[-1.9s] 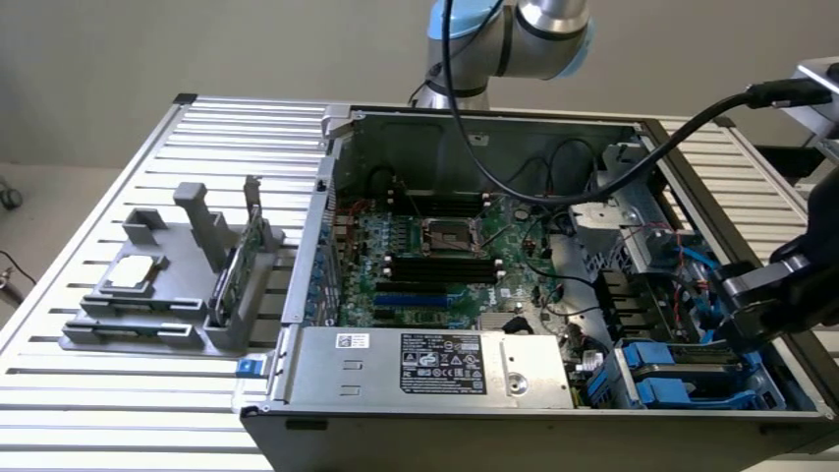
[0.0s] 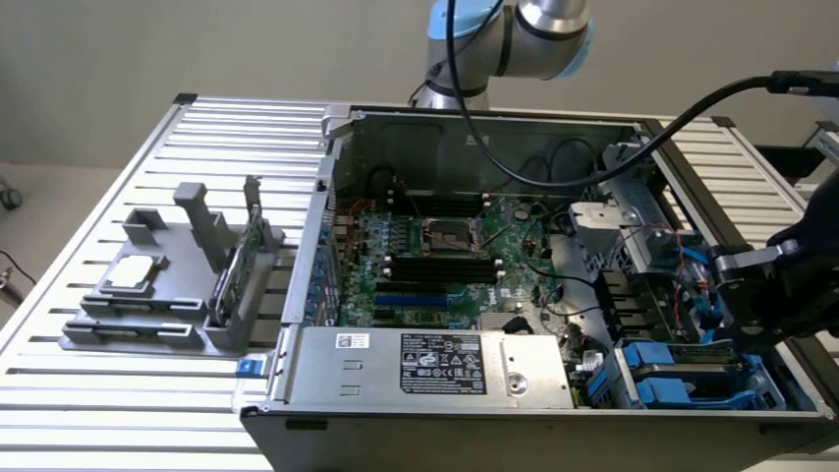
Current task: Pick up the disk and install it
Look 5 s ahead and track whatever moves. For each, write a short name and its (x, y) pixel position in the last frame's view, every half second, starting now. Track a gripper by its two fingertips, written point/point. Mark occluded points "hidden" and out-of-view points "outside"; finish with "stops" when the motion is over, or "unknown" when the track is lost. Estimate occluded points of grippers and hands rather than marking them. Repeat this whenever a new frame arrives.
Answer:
gripper: (754, 339)/(754, 339) (757, 340)/(756, 340) (759, 341)/(758, 341) (761, 342)/(760, 342) (770, 345)/(756, 341) (784, 352)/(748, 338) (787, 354)/(750, 339) (788, 358)/(752, 341) (785, 363)/(750, 344) (780, 366)/(746, 347) (777, 365)/(744, 345)

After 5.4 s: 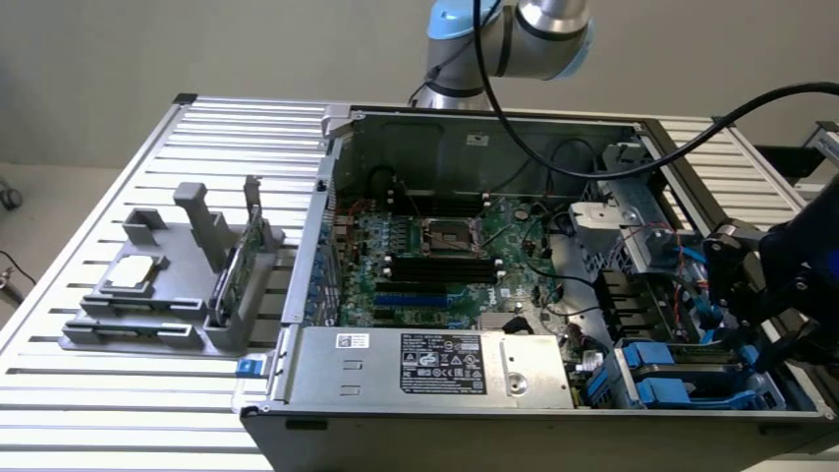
gripper: (773, 360)/(741, 341) (766, 350)/(736, 331) (762, 348)/(733, 327) (758, 348)/(731, 326) (754, 347)/(728, 325) (753, 345)/(729, 323) (755, 344)/(730, 322) stops

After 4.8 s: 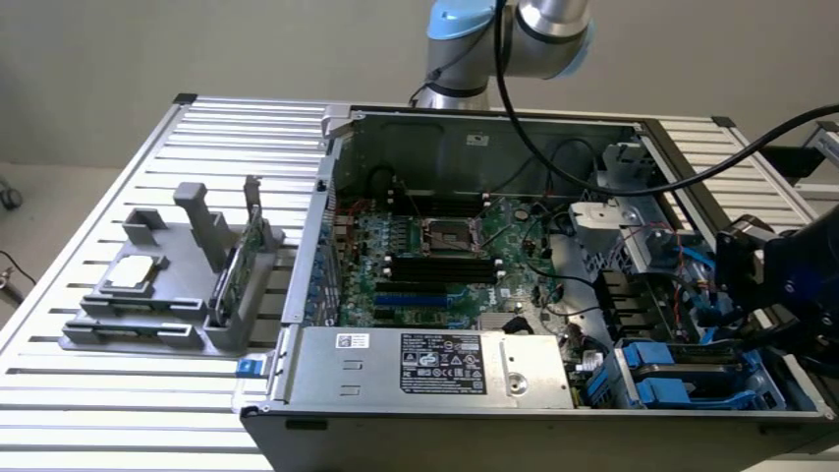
gripper: (759, 341)/(736, 319) (760, 341)/(737, 320) (760, 341)/(737, 320) (760, 341)/(738, 320) (760, 341)/(738, 319) (759, 341)/(737, 319) (757, 340)/(735, 318) (753, 337)/(735, 319) (745, 331)/(738, 324) (741, 330)/(733, 322) (735, 326)/(728, 318)

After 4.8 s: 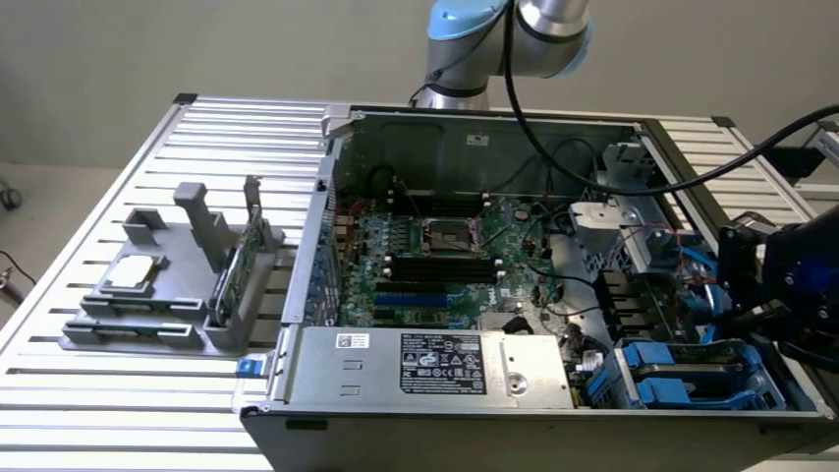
gripper: (738, 327)/(731, 319) (729, 324)/(722, 317) (722, 324)/(716, 317) stops

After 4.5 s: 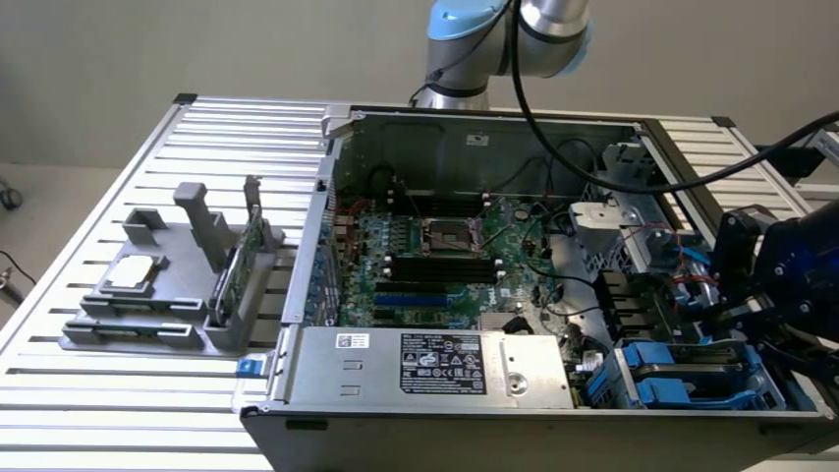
gripper: (719, 325)/(714, 316) (718, 326)/(712, 318) (719, 329)/(713, 320) (721, 333)/(715, 324) (722, 335)/(716, 326) (723, 337)/(718, 328) (724, 338)/(719, 330) (726, 340)/(721, 331) stops

